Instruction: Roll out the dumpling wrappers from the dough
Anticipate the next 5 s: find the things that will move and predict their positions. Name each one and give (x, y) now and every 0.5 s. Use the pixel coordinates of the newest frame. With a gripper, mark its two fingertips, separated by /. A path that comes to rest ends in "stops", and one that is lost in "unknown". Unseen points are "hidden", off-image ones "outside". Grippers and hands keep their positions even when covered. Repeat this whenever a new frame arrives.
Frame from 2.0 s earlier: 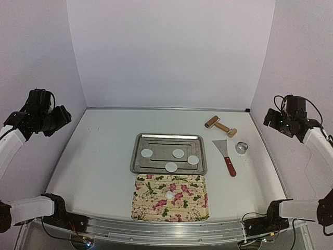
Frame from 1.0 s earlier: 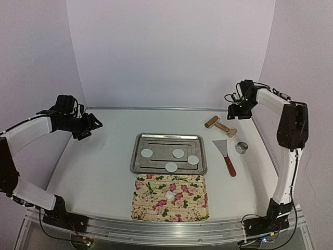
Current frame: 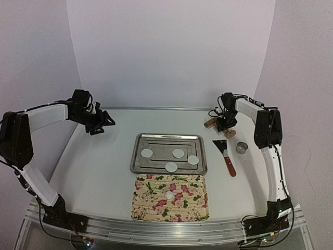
wooden double-ended roller: (220, 127) (216, 123) (200, 118) (178, 145) (164, 154) (151, 162) (149, 159) (149, 156) (142, 135) (144, 122) (144, 121)
left gripper: (116, 123)/(104, 131) (127, 119)/(116, 127) (137, 114)/(127, 125) (148, 125)/(139, 136) (147, 138)/(140, 149) (147, 151)/(141, 162) (147, 154)/(142, 163) (144, 152)/(143, 158) (140, 133)/(138, 140) (139, 121)/(139, 128) (139, 120)/(139, 128)
right gripper: (219, 131)/(225, 127) (215, 126)/(221, 124) (199, 123)/(204, 120) (178, 150)/(183, 146) (165, 159)/(169, 154) (152, 167)/(155, 162) (150, 164)/(153, 159) (149, 161)/(153, 156) (158, 139)/(166, 147) (170, 115)/(181, 127) (154, 120)/(160, 133)

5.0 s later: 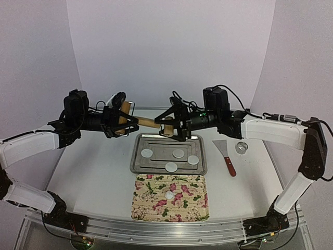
wooden double-ended roller: (144, 121) (145, 123) (149, 126) (177, 152) (202, 174) (193, 179) (184, 184) (180, 185) (178, 185) (178, 185) (183, 183)
left gripper: (139, 120)/(139, 128) (139, 123)/(140, 130) (140, 126)/(139, 133) (138, 144)/(129, 149) (134, 163)/(124, 165) (141, 180)/(131, 180) (142, 184)/(135, 184) (141, 184)/(136, 184) stops
right gripper: (155, 120)/(161, 133) (151, 119)/(153, 130) (154, 124)/(157, 131) (180, 147)/(185, 152) (203, 169)/(209, 171) (194, 174)/(200, 176) (184, 179)/(190, 180) (179, 179)/(185, 180) (178, 180)/(184, 181) (178, 181)/(185, 181) (182, 178)/(189, 178)

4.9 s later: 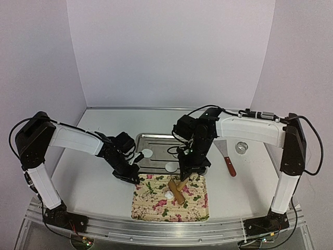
wooden double-ended roller: (182, 184) (186, 179) (186, 181) (181, 186) (177, 187) (174, 188) (174, 188) (176, 186) stops
right gripper: (181, 180)/(187, 179) (186, 174)/(192, 175) (188, 176)/(193, 179) (183, 181)/(189, 184) (179, 182)/(185, 184) stops

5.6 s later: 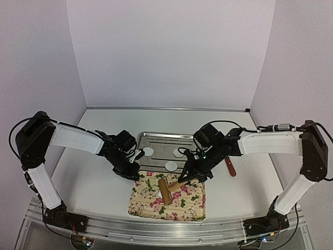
wooden double-ended roller: (176, 186) (179, 185) (180, 184) (175, 184) (169, 184) (162, 185) (156, 185) (157, 185) (160, 185) (165, 183) (175, 184)
white dough piece: (162, 193) (164, 192) (163, 191) (158, 192) (153, 193) (147, 193) (143, 192) stops
left gripper: (139, 179)/(137, 181) (139, 179)/(137, 181) (139, 179)/(137, 181) (139, 179)/(137, 181) (139, 179)/(136, 181) (138, 179)/(135, 180) (137, 179)/(135, 180) (137, 179)/(135, 180) (137, 179)/(135, 180) (138, 179)/(135, 180) (137, 173)/(130, 175)
right gripper: (178, 181)/(184, 183) (181, 180)/(187, 182) (182, 179)/(187, 181) (176, 178)/(182, 180) (171, 178)/(176, 181) (163, 179)/(169, 181) (157, 179)/(163, 181) (158, 179)/(164, 181) (162, 180)/(167, 182) (166, 178)/(172, 180) (177, 180)/(183, 182)

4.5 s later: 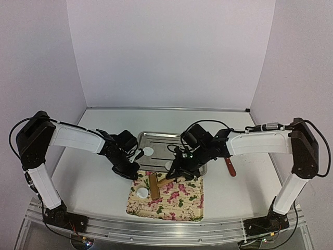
wooden double-ended roller: (165, 183) (176, 184) (167, 174) (153, 184) (149, 186) (149, 186) (153, 185) (160, 183) (180, 177) (182, 175) (164, 176)
white dough piece: (143, 193) (143, 193) (143, 193) (143, 193) (143, 193) (141, 193) (140, 192) (140, 191) (142, 184) (146, 186) (147, 186)
round white wrapper: (148, 151) (148, 151) (148, 151) (148, 151) (148, 151) (148, 151) (148, 151) (148, 150) (152, 146) stops
left gripper: (138, 179)/(135, 180) (137, 172)/(130, 174) (135, 171)/(124, 174) (131, 186)/(121, 188) (131, 194)/(125, 196) (132, 195)/(127, 196) (132, 195)/(128, 196) (132, 192)/(129, 193) (137, 182)/(134, 183) (141, 183)/(136, 182) (139, 180)/(130, 180)
right gripper: (166, 178)/(172, 180) (178, 180)/(183, 182) (168, 169)/(173, 171) (152, 178)/(158, 179) (147, 180)/(154, 181) (149, 180)/(155, 182) (152, 179)/(158, 180) (158, 176)/(164, 177) (178, 171)/(185, 172) (180, 169)/(186, 170) (162, 170)/(169, 171)

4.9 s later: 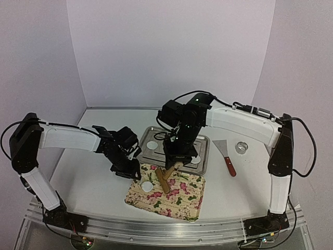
wooden double-ended roller: (168, 174) (149, 180) (147, 182) (148, 182) (152, 173) (155, 172) (156, 172) (155, 172) (156, 172) (158, 172) (161, 171)
white dough piece: (147, 186) (147, 186) (147, 186) (150, 185) (150, 184) (150, 184) (150, 184) (149, 184) (150, 183) (151, 183) (152, 182)
left gripper: (140, 179)/(132, 178) (132, 187)/(123, 187) (133, 191)/(127, 191) (134, 190)/(130, 191) stops
right gripper: (166, 168)/(173, 170) (148, 175)/(155, 176) (147, 176)/(153, 177) (148, 176)/(154, 177) (151, 166)/(157, 168) (154, 167)/(160, 168) (155, 166)/(161, 168) (154, 166)/(160, 167) (155, 166)/(161, 167) (158, 166)/(163, 167) (160, 166)/(166, 167)

